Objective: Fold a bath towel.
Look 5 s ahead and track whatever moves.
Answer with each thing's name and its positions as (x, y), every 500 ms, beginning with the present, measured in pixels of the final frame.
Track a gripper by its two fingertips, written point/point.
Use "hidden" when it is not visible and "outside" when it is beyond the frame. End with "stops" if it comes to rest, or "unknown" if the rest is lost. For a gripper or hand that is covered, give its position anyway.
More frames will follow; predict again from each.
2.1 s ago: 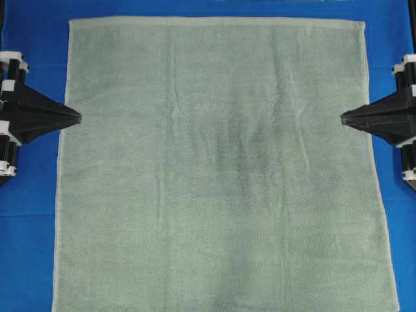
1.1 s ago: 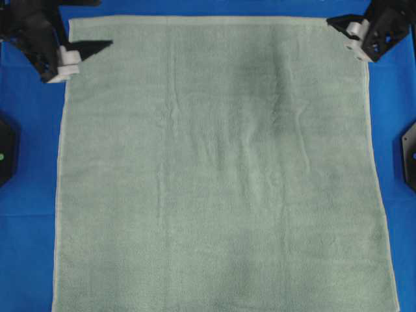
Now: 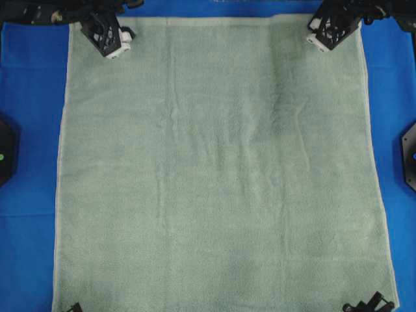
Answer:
pale green bath towel: (220, 168) (220, 175) (221, 183) (221, 193) (221, 219) (220, 227) (220, 235) stops
robot's left gripper: (127, 3)/(141, 34) (126, 30)/(128, 36) (113, 3)/(115, 9) (107, 100)/(109, 107) (104, 231)/(104, 238) outside (110, 311)/outside (115, 291)/outside (127, 200)/(120, 244) (115, 159)/(115, 197) (111, 153)/(115, 182)
robot's right gripper: (308, 30)/(325, 4) (318, 29)/(326, 19) (340, 8)/outside (340, 96)/(347, 84) (355, 222)/(358, 208) outside/(356, 300) outside/(345, 300) outside/(351, 272) (349, 204)/(363, 166) (341, 176)/(357, 143) (337, 173)/(350, 145)

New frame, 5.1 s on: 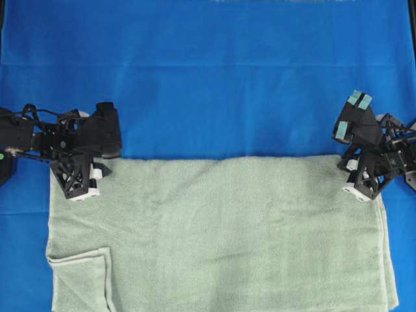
pale green bath towel: (220, 235) (217, 208) (215, 181) (219, 162) (248, 171) (278, 180) (266, 181) (221, 170) (211, 165) stops
robot's left gripper: (110, 159)/(112, 177) (103, 161)/(104, 169) (85, 150)/(85, 161) (68, 157)/(68, 168) (87, 240)/(84, 253) (127, 300)/outside (139, 286)/(138, 300) (96, 189)/(98, 197) (92, 179)/(96, 192) (85, 163)/(89, 203) (80, 155)/(74, 201)
robot's right gripper: (338, 168)/(346, 152) (335, 160)/(342, 147) (357, 129)/(363, 113) (366, 84)/(374, 65) outside (405, 23)/outside (372, 34)/(388, 16) (283, 16)/(293, 1) (260, 15)/outside (277, 22)/outside (319, 65)/(347, 33)

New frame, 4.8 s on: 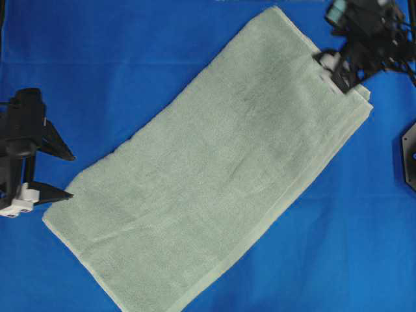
pale green bath towel: (211, 165) (211, 165) (210, 165) (210, 165) (206, 169) (194, 179) (180, 187) (174, 191) stops
robot's left gripper: (81, 157)/(77, 202) (80, 155)/(74, 201) (81, 154)/(76, 199) (81, 154)/(76, 199) (81, 154)/(76, 199) (81, 154)/(76, 199) (82, 153)/(75, 199) (82, 153)/(75, 199) (83, 152)/(74, 200) (84, 169)/(66, 217) (97, 235)/(62, 275)
robot's right gripper: (310, 58)/(337, 24) (315, 62)/(343, 33) (303, 70)/(327, 46) (307, 64)/(318, 54) (294, 66)/(307, 54) (227, 142)/(238, 126) (196, 183)/(206, 168) (188, 189)/(198, 173) (189, 189)/(211, 152) (229, 168)/(251, 131) (227, 158)/(250, 120)

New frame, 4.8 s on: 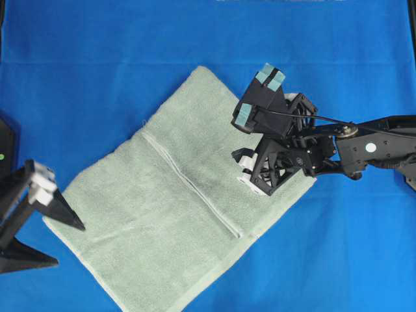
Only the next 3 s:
pale green bath towel: (174, 191) (174, 191) (174, 191) (178, 189) (193, 178) (209, 163) (216, 155)
robot's left gripper: (87, 227)/(53, 270) (116, 262)/(82, 296) (134, 262)/(103, 293) (131, 276)/(124, 283) (139, 261)/(132, 270) (226, 136)/(218, 144) (248, 119)/(240, 127)
robot's right gripper: (227, 159)/(249, 122) (229, 158)/(251, 120) (237, 159)/(259, 122) (246, 158)/(267, 122) (259, 159)/(279, 122) (301, 168)/(318, 129) (313, 167)/(329, 128)

